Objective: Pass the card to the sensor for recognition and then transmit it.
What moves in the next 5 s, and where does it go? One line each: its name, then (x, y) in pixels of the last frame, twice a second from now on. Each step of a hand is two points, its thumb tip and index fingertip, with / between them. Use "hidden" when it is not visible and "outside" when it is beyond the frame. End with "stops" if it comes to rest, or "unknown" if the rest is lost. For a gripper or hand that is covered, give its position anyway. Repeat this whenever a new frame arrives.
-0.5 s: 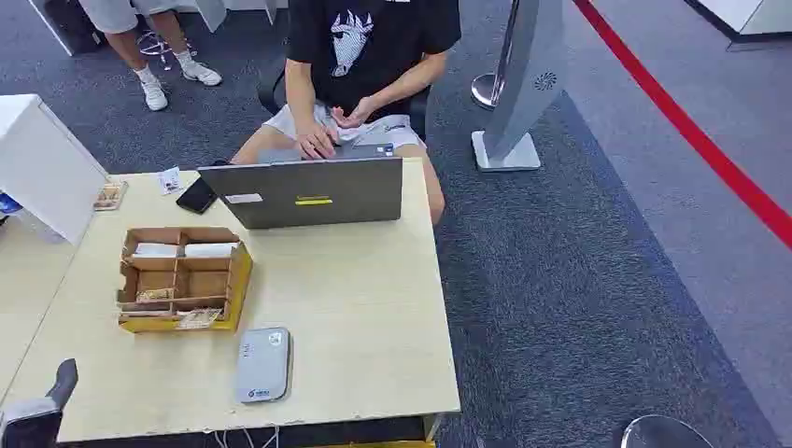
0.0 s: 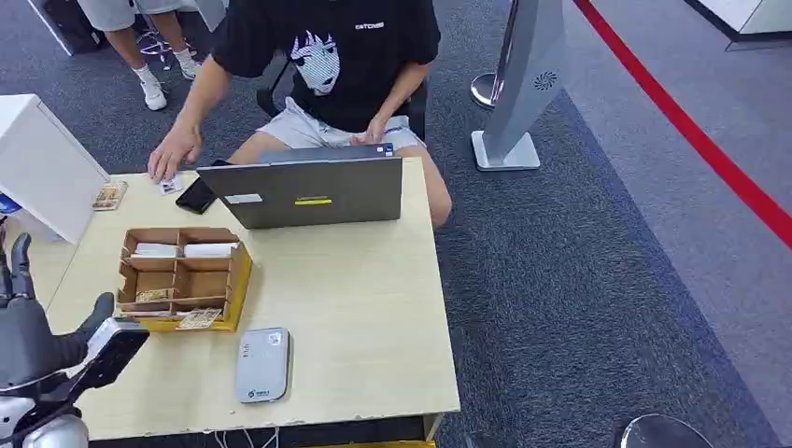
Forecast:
white ID card: (170, 181) (149, 205) (129, 230) (146, 254) (164, 277) (190, 300) (237, 319) (240, 327) (238, 341) (213, 309) (158, 263)
grey robot hand: (106, 296)/(24, 235) (106, 274)/(48, 209) (106, 252)/(72, 182) (127, 273)/(106, 224) (148, 293)/(141, 267) (176, 313)/(180, 305) (224, 330)/(228, 322) (226, 337)/(231, 329) (225, 348)/(229, 340) (200, 321)/(204, 313) (141, 277)/(146, 268)
human hand on the left: (191, 160)/(167, 179) (176, 184)/(147, 200) (161, 209)/(127, 220) (168, 234)/(140, 245) (174, 259)/(152, 271) (192, 277)/(174, 296) (226, 254)/(207, 298) (178, 177)/(173, 212) (239, 119)/(231, 126) (171, 119)/(161, 133) (139, 203)/(103, 249)
human hand on the right: (369, 142)/(355, 142) (350, 139)/(350, 144) (332, 135)/(344, 146) (334, 137)/(346, 147) (336, 138)/(348, 148) (339, 140)/(351, 149) (344, 142)/(355, 149) (341, 144)/(352, 150) (321, 145)/(331, 152) (338, 145)/(346, 153) (345, 145)/(352, 153)

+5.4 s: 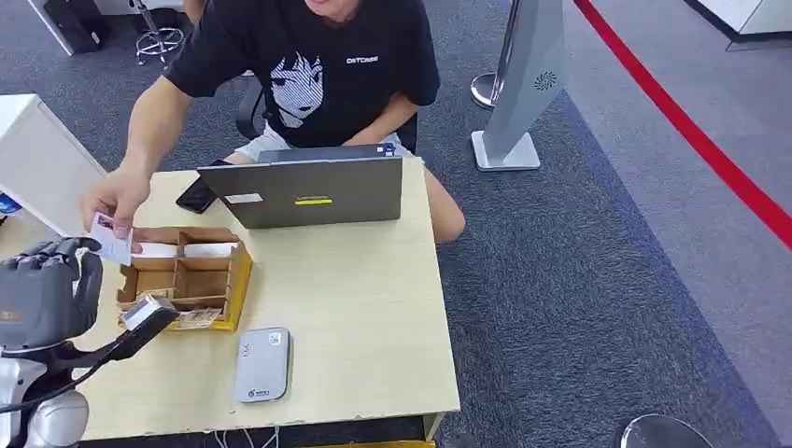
white ID card: (110, 239) (151, 187) (139, 194) stops
beige patterned card: (198, 318) (198, 318) (198, 318) (198, 318) (198, 318) (198, 318) (196, 299) (155, 239) (129, 202) (123, 201) (117, 200)
grey robot hand: (92, 254)/(97, 244) (123, 297)/(83, 233) (153, 330)/(141, 266) (175, 333)/(172, 270) (197, 333)/(199, 272) (202, 322)/(203, 298) (192, 306)/(194, 293) (153, 252)/(153, 238) (116, 239)/(112, 225) (80, 288)/(69, 276) (45, 337)/(26, 328)
human hand on the left: (121, 234)/(95, 228) (157, 174)/(145, 182) (179, 168)/(164, 178) (209, 147)/(199, 158) (267, 134)/(264, 146) (283, 142)/(277, 152) (291, 141)/(283, 152) (187, 170)/(191, 185) (124, 187)/(132, 202) (121, 185)/(120, 196) (118, 182)/(108, 189)
human hand on the right: (344, 145)/(351, 153) (340, 145)/(348, 153) (338, 144)/(346, 152) (335, 144)/(343, 152) (307, 145)/(317, 152) (299, 144)/(308, 152) (306, 145)/(314, 152) (332, 143)/(341, 151) (347, 142)/(357, 151) stops

